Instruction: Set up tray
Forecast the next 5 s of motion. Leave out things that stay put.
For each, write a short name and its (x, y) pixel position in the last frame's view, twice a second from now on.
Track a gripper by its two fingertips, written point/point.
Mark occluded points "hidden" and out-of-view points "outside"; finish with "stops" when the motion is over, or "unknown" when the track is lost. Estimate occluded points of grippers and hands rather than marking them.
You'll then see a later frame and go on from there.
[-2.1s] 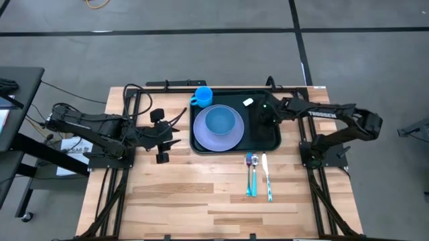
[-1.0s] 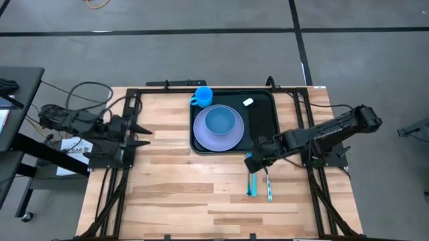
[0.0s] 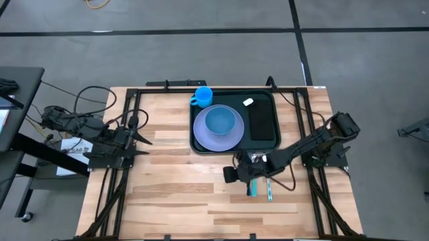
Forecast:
robot's right gripper: (224, 176)/(228, 176) (217, 176)/(219, 174) (223, 180)/(226, 179) (216, 178)/(219, 177) (221, 181)/(227, 181) (240, 173)/(246, 172) (243, 174)/(250, 173) (246, 171)/(253, 170) (244, 169)/(251, 168) (244, 171)/(251, 170) (243, 173)/(249, 172)

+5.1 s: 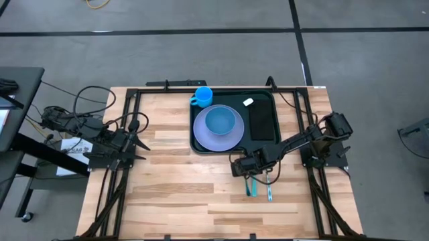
fork with teal handle: (246, 174) (247, 174) (246, 174) (243, 175) (245, 171) (250, 166) (260, 148) (264, 126) (262, 122) stops
robot's right gripper: (243, 173)/(249, 172) (246, 173)/(249, 172) (247, 172)/(247, 172) (242, 173)/(242, 173) (244, 173)/(245, 173) (248, 163)/(248, 163) (258, 145)/(258, 145) (263, 122)/(263, 122) (260, 120)/(260, 120) stops

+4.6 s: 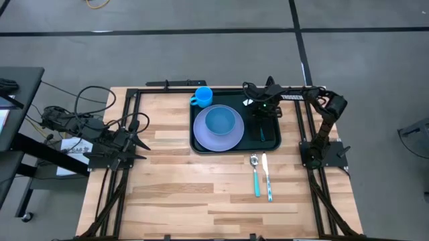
robot's left gripper: (151, 151)/(148, 158) (151, 151)/(148, 158) (151, 151)/(147, 159) (151, 152)/(147, 160) (151, 152)/(147, 160) (151, 152)/(147, 160) (151, 152)/(147, 160) (151, 152)/(147, 159) (152, 149)/(148, 157) (156, 148)/(153, 156) (160, 155)/(156, 163)
robot's right gripper: (259, 121)/(259, 121) (259, 118)/(259, 118) (260, 117)/(260, 117) (260, 117)/(260, 117) (261, 119)/(261, 119) (259, 119)/(260, 119) (258, 120)/(261, 120) (255, 118)/(261, 117) (259, 127)/(264, 125) (255, 150)/(260, 148) (254, 170)/(259, 168)

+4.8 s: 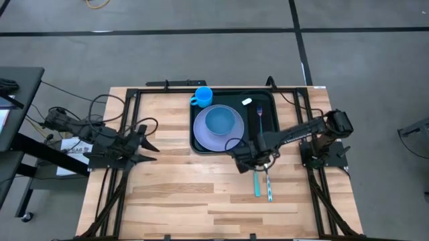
robot's left gripper: (160, 152)/(158, 159) (156, 163)/(152, 170) stops
robot's right gripper: (253, 165)/(258, 163) (256, 179)/(261, 176) (247, 179)/(252, 177) (246, 179)/(251, 177) (250, 172)/(255, 171) stops

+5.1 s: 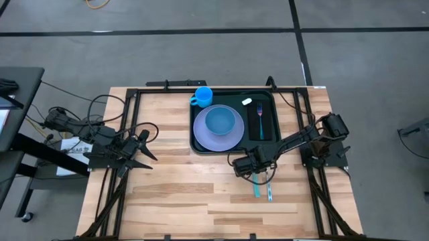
spoon with teal handle: (255, 175) (254, 176) (253, 176) (253, 176) (253, 175) (253, 167) (254, 149) (254, 130) (254, 123) stops
robot's right gripper: (250, 171)/(255, 169) (251, 175)/(256, 173) (250, 173)/(255, 172) (250, 172)/(252, 172) (250, 173)/(251, 172) (248, 167)/(249, 167) (252, 145)/(253, 145) (254, 123)/(254, 123) (251, 119)/(252, 119) stops

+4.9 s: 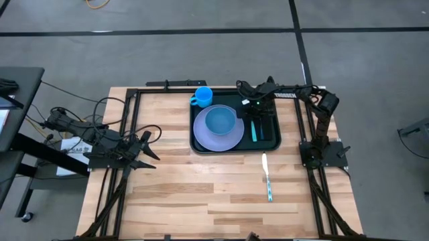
robot's right gripper: (251, 120)/(252, 120) (251, 119)/(252, 119) (250, 120)/(252, 120) (250, 120)/(252, 120) (250, 121)/(252, 121) (250, 121)/(252, 121) (249, 121)/(252, 121) (247, 121)/(254, 121) (249, 117)/(255, 116) (263, 123)/(268, 121) (264, 157)/(269, 156)

